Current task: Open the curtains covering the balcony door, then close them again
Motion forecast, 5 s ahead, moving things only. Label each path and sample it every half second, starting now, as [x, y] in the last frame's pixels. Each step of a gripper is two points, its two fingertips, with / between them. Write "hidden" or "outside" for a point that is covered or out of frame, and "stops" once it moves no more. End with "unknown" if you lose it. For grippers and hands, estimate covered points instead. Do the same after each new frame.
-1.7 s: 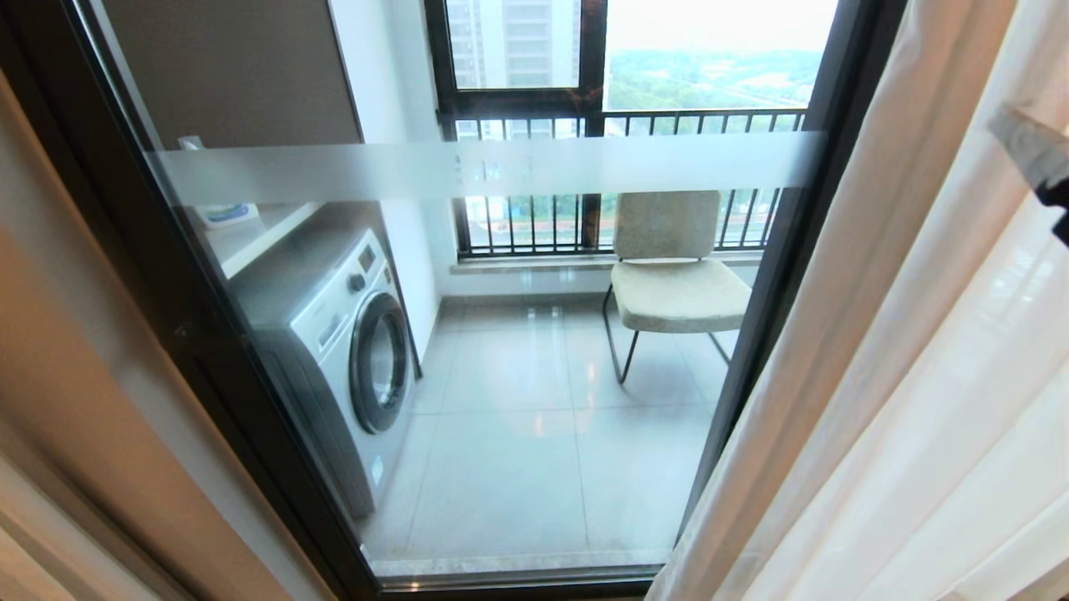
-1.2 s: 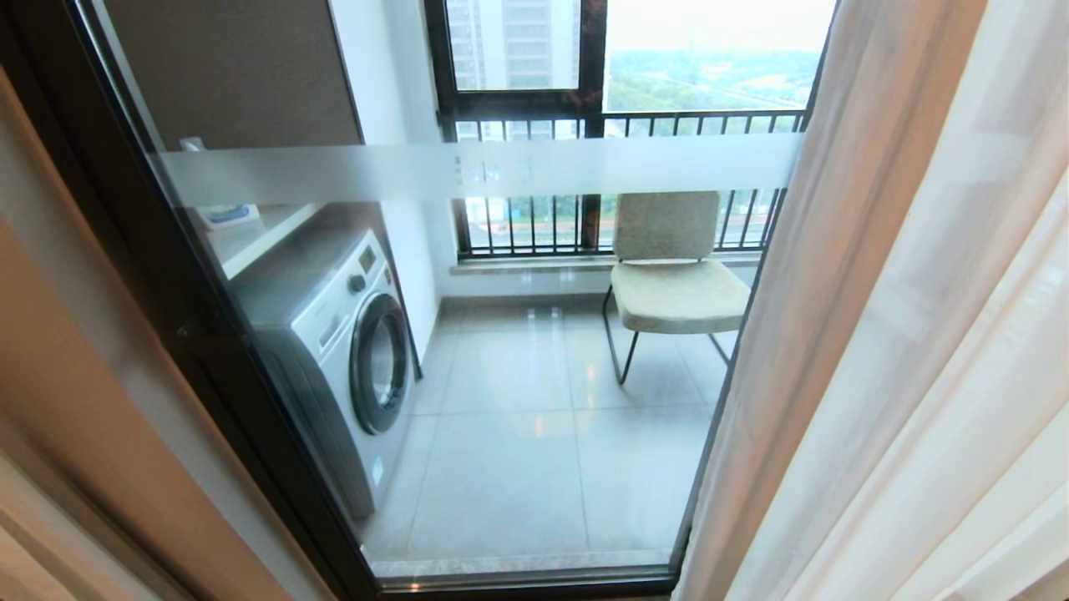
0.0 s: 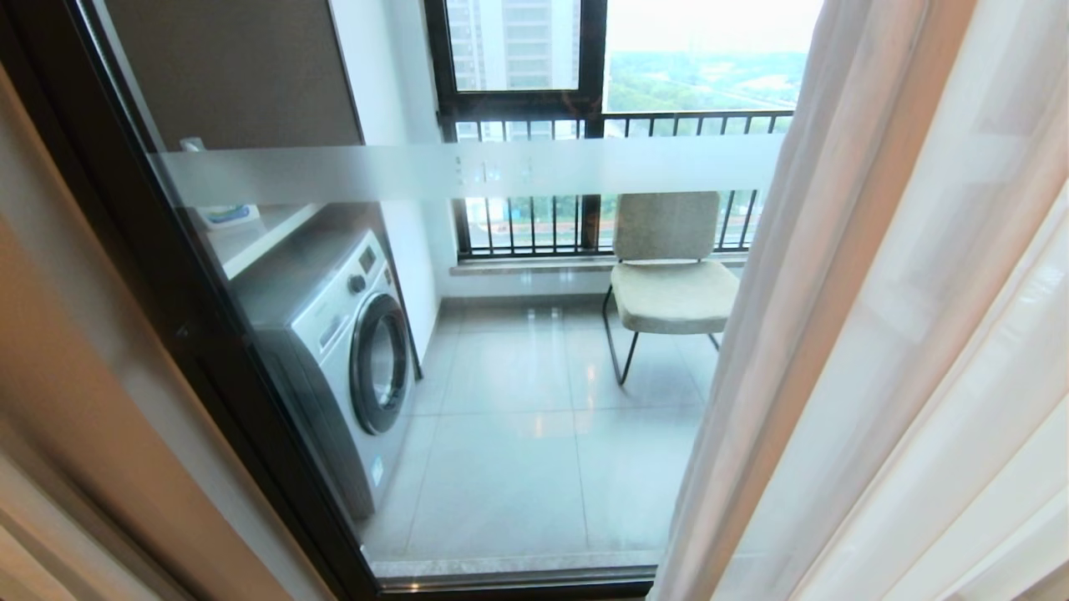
white sheer curtain panel: [895, 326] [898, 327] [900, 328] [902, 329] [901, 328] [899, 327] [899, 327] [895, 326] [921, 343] [951, 384] [969, 417]
white sheer curtain panel: [47, 548] [47, 548] [47, 548] [47, 548] [47, 548] [47, 548] [47, 548] [45, 550] [49, 539] [61, 510] [75, 484]

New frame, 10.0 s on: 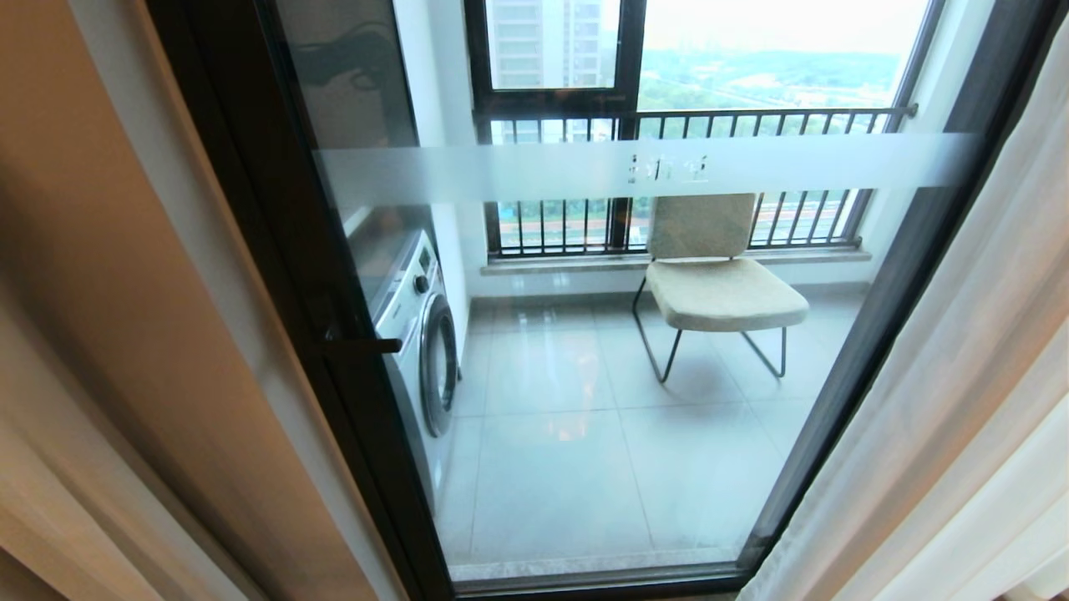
white sheer curtain panel: [969, 417] [969, 417] [969, 417] [969, 417] [969, 417] [969, 417] [969, 417] [969, 417] [969, 417] [963, 406] [950, 383]
white sheer curtain panel: [75, 484] [75, 484] [75, 484] [75, 484] [77, 482] [80, 478] [87, 469] [113, 440] [134, 406] [141, 383] [142, 375]
left gripper: outside outside outside outside outside outside outside outside outside [63, 68]/[56, 54] [83, 80]/[77, 67]

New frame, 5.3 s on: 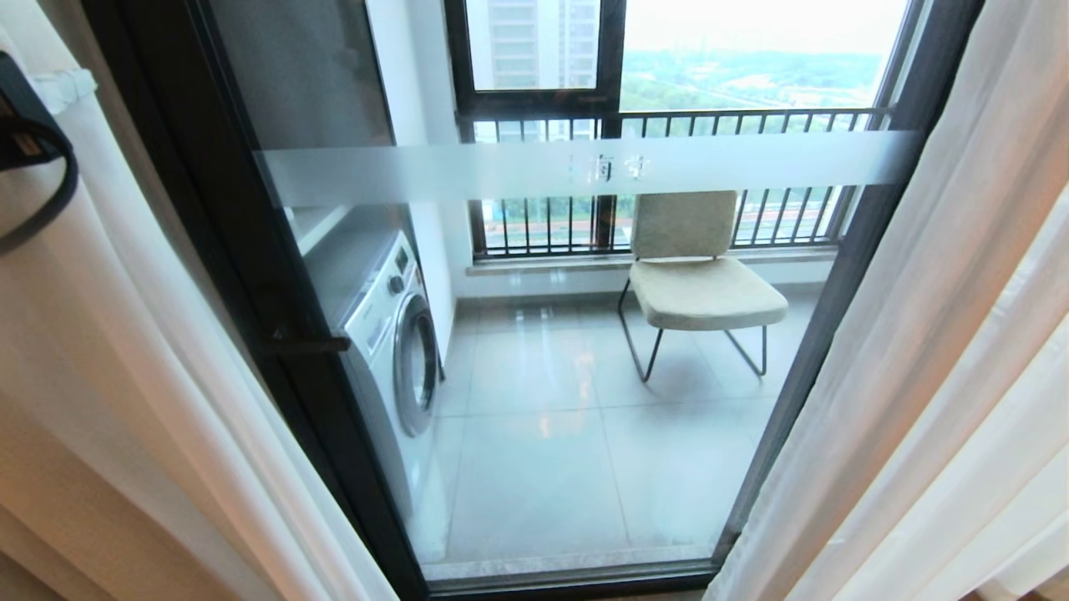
white sheer curtain panel: [944, 371] [911, 344] [877, 318] [841, 298] [797, 289] [751, 283] [705, 277] [667, 273] [654, 272] stops
white sheer curtain panel: [142, 371] [144, 366] [146, 362] [149, 358] [157, 355] [164, 352] [169, 348] [174, 347] [177, 347] [180, 346] [189, 337]
left gripper: [94, 87]/[89, 73] [110, 89]/[105, 77] [127, 92]/[122, 80] [146, 92]/[141, 80] [168, 87]/[163, 75] [184, 82]/[179, 69] [190, 83]/[185, 70] [190, 83]/[185, 72] [190, 82]/[185, 70] [190, 79]/[185, 68] outside

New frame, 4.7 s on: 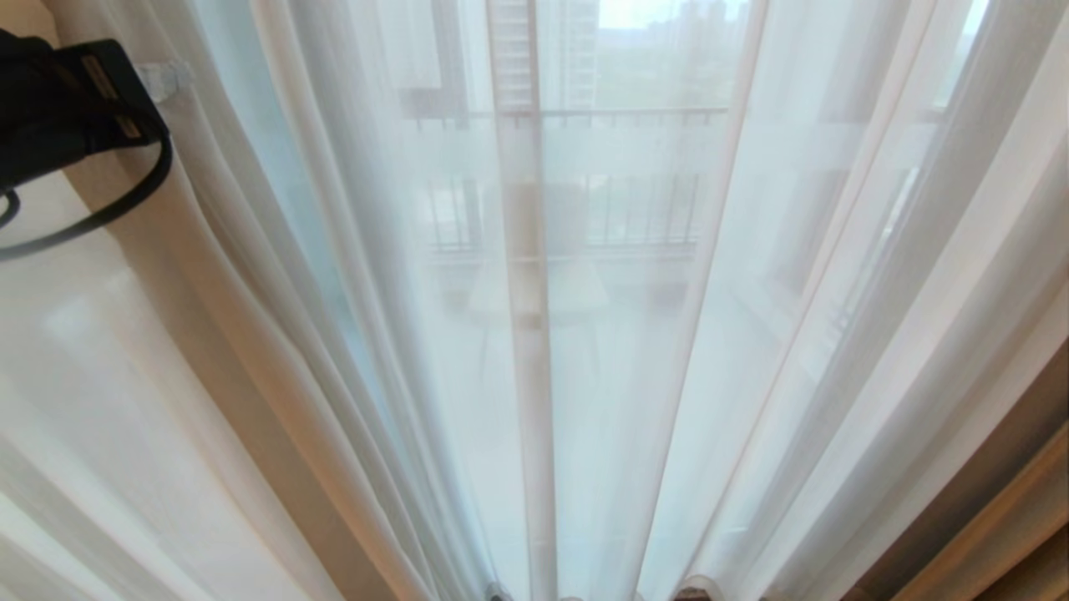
white sheer curtain panel: [180, 346] [193, 332] [214, 318] [285, 304] [328, 304] [327, 305] [296, 311] [241, 326] [195, 347] [175, 348] [145, 362]
left gripper: [190, 78]/[185, 67] outside outside outside outside [620, 20]/[611, 10] [575, 32]/[568, 20] outside [205, 12]/[195, 4] [187, 47]/[179, 32] [122, 67]/[111, 52]

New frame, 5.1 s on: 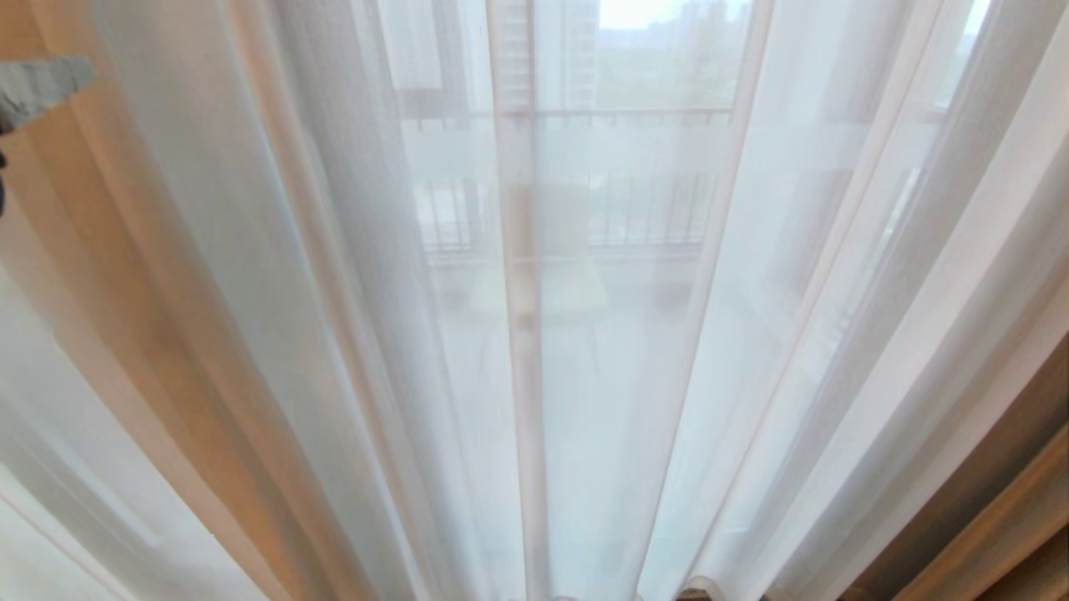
white sheer curtain panel: [137, 367] [129, 376] [127, 377] [127, 377] [127, 377] [127, 377] [127, 377] [127, 377] [127, 377] [127, 377] [121, 386]

